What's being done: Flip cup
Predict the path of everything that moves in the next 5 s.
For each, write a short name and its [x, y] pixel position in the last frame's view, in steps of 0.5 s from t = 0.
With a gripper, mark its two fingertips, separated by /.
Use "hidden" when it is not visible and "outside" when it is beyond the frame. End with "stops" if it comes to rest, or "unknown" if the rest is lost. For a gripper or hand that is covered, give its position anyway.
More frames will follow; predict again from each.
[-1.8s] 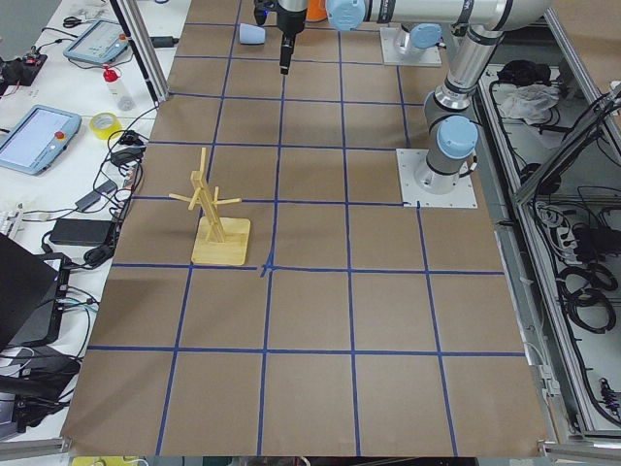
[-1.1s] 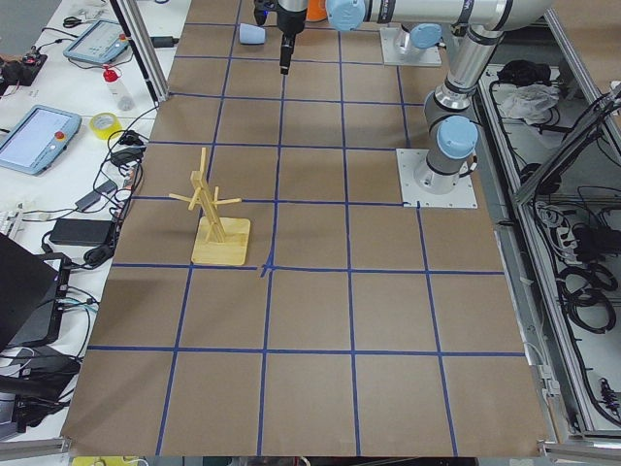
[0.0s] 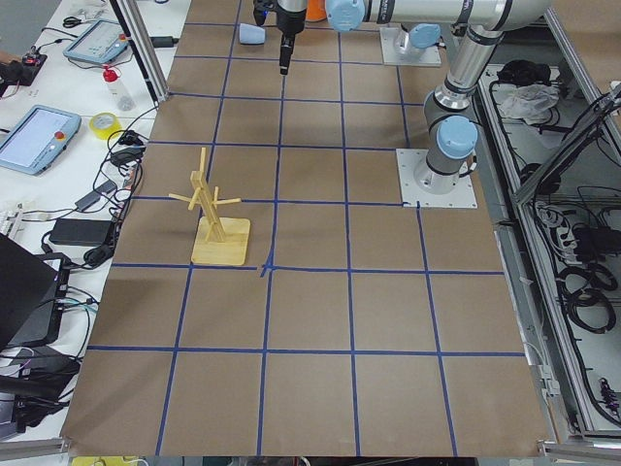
light blue cup: [252, 35] [252, 35] [252, 35] [252, 35] [251, 35] [250, 42] [249, 66] [249, 90] [257, 104] [259, 109] [261, 114]
robot's right gripper: outside [261, 14]/[264, 1] [251, 29]/[254, 17] [249, 42]/[252, 29] [248, 47]/[251, 36] [241, 49]/[242, 39] [244, 72]/[235, 59] [260, 100]/[242, 91] [270, 113]/[251, 108] [273, 117]/[254, 113] [275, 115]/[253, 111]

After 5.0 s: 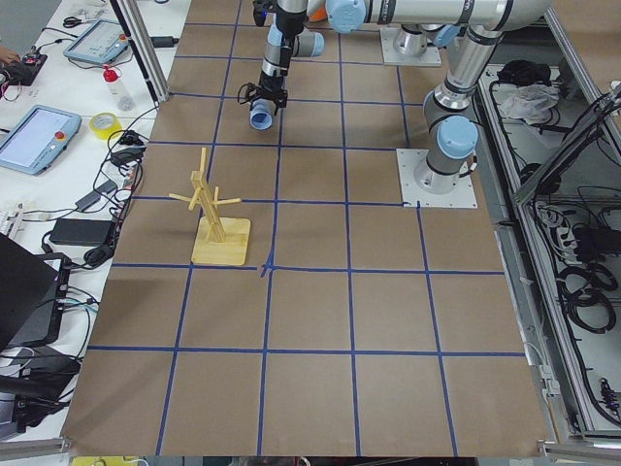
light blue cup: [261, 114] [261, 114] [261, 114] [261, 114] [261, 114] [261, 114] [261, 114] hidden [235, 116] [233, 146] [233, 151]
robot's left gripper: [284, 76]/[287, 56] [282, 79]/[285, 58] [279, 91]/[282, 67] [280, 113]/[281, 88] [273, 121]/[273, 96] [268, 119]/[266, 96] [265, 102]/[265, 96] [257, 90]/[257, 89] [237, 106]/[237, 105] [238, 139]/[238, 138] [240, 148]/[240, 147]
robot's right gripper: [275, 115]/[253, 111] [265, 88]/[244, 78] [263, 35]/[249, 22] outside outside outside outside outside stops

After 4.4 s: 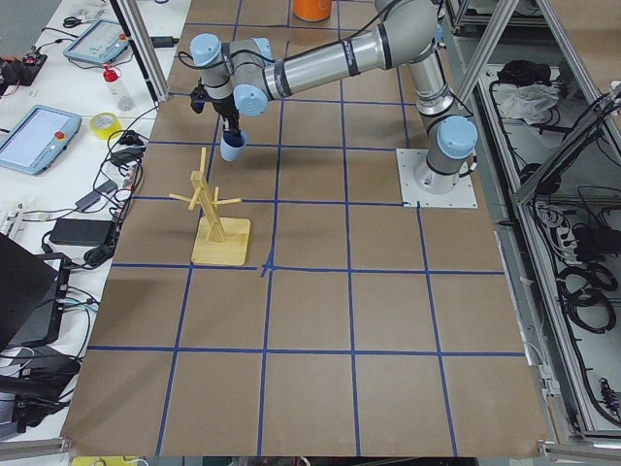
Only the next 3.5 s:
light blue cup: [233, 146] [233, 151] [233, 156] stops
robot's left gripper: [238, 137]/[238, 135] [240, 148]/[240, 147] [242, 148]/[242, 147] [241, 152]/[243, 141] [236, 131]/[242, 113] [252, 93]/[258, 74] [272, 80]/[277, 62] [278, 80]/[282, 61]

